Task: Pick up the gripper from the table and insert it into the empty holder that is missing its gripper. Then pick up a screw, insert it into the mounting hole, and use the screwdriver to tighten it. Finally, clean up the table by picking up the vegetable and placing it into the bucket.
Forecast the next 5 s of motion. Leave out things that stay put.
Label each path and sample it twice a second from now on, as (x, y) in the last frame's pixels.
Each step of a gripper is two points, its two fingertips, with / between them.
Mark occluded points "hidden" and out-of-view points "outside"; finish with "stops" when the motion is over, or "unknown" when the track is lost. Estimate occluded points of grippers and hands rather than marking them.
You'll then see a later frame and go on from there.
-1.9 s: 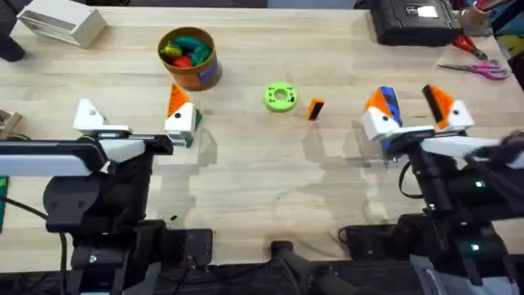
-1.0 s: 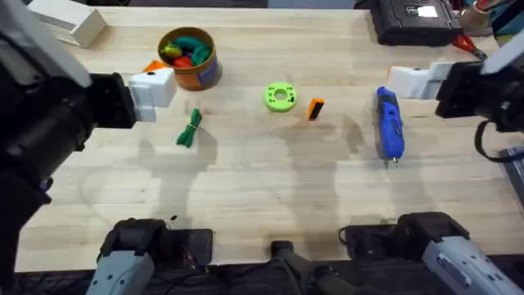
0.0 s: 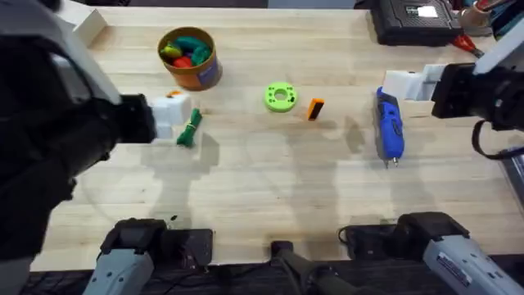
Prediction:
robot's left gripper: (127, 95)/(179, 94) (167, 120)/(207, 121) (179, 119)/(214, 124) (189, 121)/(210, 124) (200, 122)/(200, 122) (200, 122)/(200, 122) (193, 100)/(193, 100) (187, 80)/(187, 80) (165, 76)/(209, 83) (163, 40)/(209, 49) outside/(207, 6)

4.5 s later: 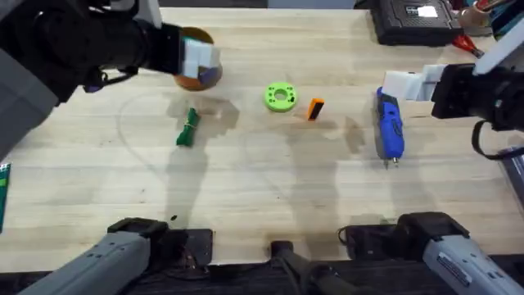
robot's left gripper: (163, 40)/(209, 49) outside/(207, 6) outside (89, 24)/(160, 32) (120, 58)/(183, 71) (122, 49)/(190, 70) (223, 95)/(258, 145) (241, 121)/(264, 166) (252, 142)/(268, 189) (255, 150)/(268, 200) (256, 151)/(268, 203)

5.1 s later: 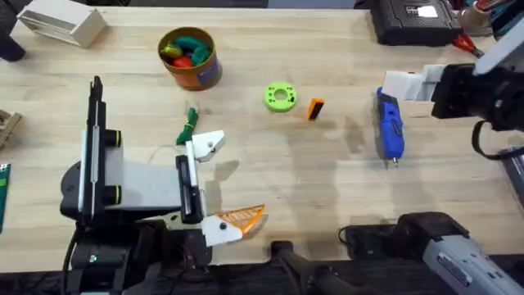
robot's left gripper: (256, 152)/(268, 203) (254, 148)/(268, 198) (250, 142)/(267, 189) stops
robot's right gripper: (395, 77)/(444, 75) (395, 77)/(444, 75) (395, 77)/(444, 75) (395, 77)/(444, 75) (395, 77)/(444, 74) (391, 80)/(440, 79) (320, 92)/(363, 85) (307, 90)/(348, 95) (306, 104)/(343, 109) (311, 102)/(342, 107) (313, 106)/(335, 109)

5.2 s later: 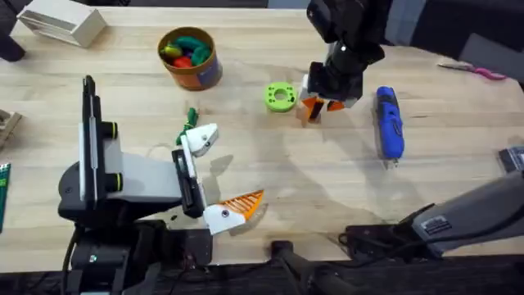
orange gripper finger with black pad: (315, 109) (315, 97) (315, 86) (297, 95) (267, 119) (248, 137) (243, 140) (237, 141) (232, 148) (229, 145) (227, 143)
robot's right gripper: (316, 105)/(331, 107) (324, 106)/(324, 106) (339, 74)/(339, 74) (299, 92)/(299, 92) (280, 106)/(280, 106) (264, 134)/(264, 134) (260, 146)/(260, 146) (255, 139)/(255, 139) (248, 146)/(248, 146) (246, 143)/(246, 143) (245, 140)/(245, 140)

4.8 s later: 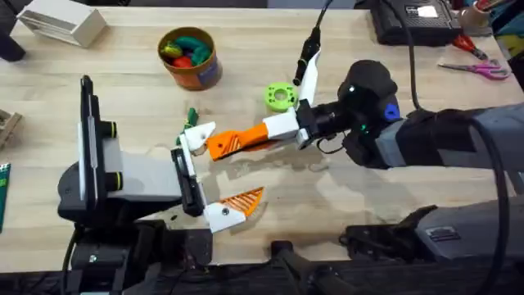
orange gripper finger with black pad: (228, 144) (226, 141) (223, 140) (220, 139) (218, 138) stops
robot's right gripper: (246, 142)/(246, 142) (244, 140)/(244, 140) (238, 139)/(238, 139) (234, 137)/(234, 137) (230, 137)/(230, 137) (226, 134)/(226, 134) (229, 133)/(229, 133) (228, 133)/(228, 133) (225, 132)/(225, 132) (216, 123)/(226, 141) (236, 105)/(246, 126)

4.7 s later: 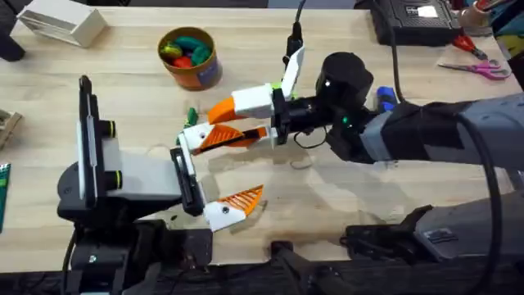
robot's right gripper: (216, 120)/(226, 138) (267, 67)/(276, 91) (301, 44)/(321, 58) (317, 49)/(351, 40) (309, 73)/(342, 56) (291, 87)/(317, 69) (294, 95)/(315, 80) (292, 100)/(309, 89) (292, 99)/(307, 89) (291, 101)/(306, 92) (292, 102)/(304, 94)

